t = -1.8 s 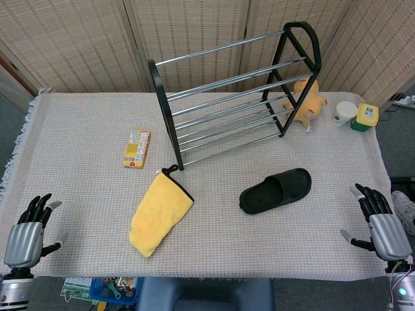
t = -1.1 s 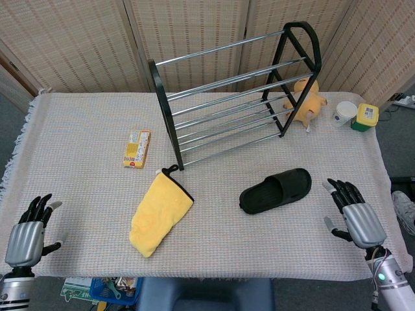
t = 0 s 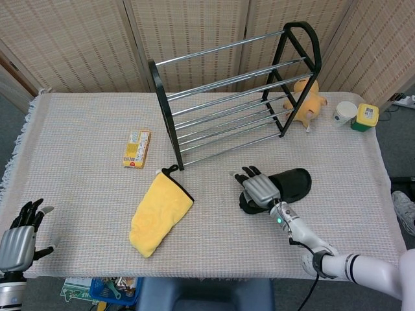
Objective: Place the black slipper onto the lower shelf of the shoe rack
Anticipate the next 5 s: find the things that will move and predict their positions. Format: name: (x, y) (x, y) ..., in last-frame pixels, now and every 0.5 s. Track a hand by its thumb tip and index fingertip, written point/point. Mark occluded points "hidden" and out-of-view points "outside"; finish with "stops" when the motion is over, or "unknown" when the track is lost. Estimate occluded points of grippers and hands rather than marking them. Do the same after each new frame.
black slipper: (276, 191) (276, 191) (283, 191) (289, 191) (289, 191) (289, 191) (276, 195) (269, 197) stops
left robot hand: (58, 238)/(53, 208) (59, 237)/(54, 209) (61, 237)/(57, 209) (63, 237)/(59, 208) (65, 236)/(61, 208) (67, 236)/(64, 209) (67, 236)/(64, 209) (64, 238)/(60, 210) (65, 237)/(62, 209) (66, 238)/(63, 210) (64, 241)/(61, 213)
right robot hand: (245, 193)/(231, 173) (243, 197)/(231, 184) (256, 206)/(243, 192) (275, 207)/(262, 190) (313, 184)/(304, 160) (331, 184)/(325, 163) (295, 181)/(286, 160) (275, 192)/(263, 162) (274, 212)/(257, 186) (270, 223)/(254, 207) (260, 227)/(249, 217)

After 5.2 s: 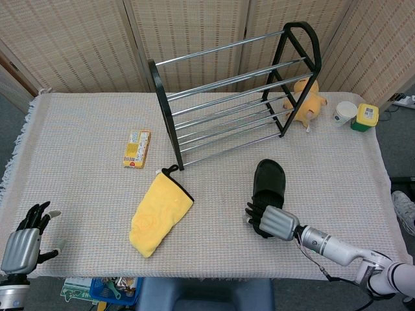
black slipper: (268, 198) (267, 196) (259, 183) (239, 167) (223, 156) (210, 150) (210, 146) (210, 144) (210, 144) (212, 139) (211, 137)
left robot hand: (64, 241)/(61, 213) (65, 242)/(62, 215) (67, 242)/(65, 216) (66, 243)/(64, 216) (60, 245)/(57, 219) (58, 246)/(55, 220) (58, 246)/(55, 220) (59, 246)/(56, 220) (61, 246)/(58, 220) (61, 248)/(57, 222) (58, 249)/(55, 224)
right robot hand: (256, 226)/(244, 218) (256, 223)/(246, 218) (251, 211)/(242, 207) (234, 198)/(225, 194) (220, 185)/(211, 183) (206, 179)/(198, 178) (205, 172)/(196, 169) (205, 171)/(196, 168) (209, 176)/(198, 176) (213, 172)/(203, 172) (213, 167)/(203, 165)

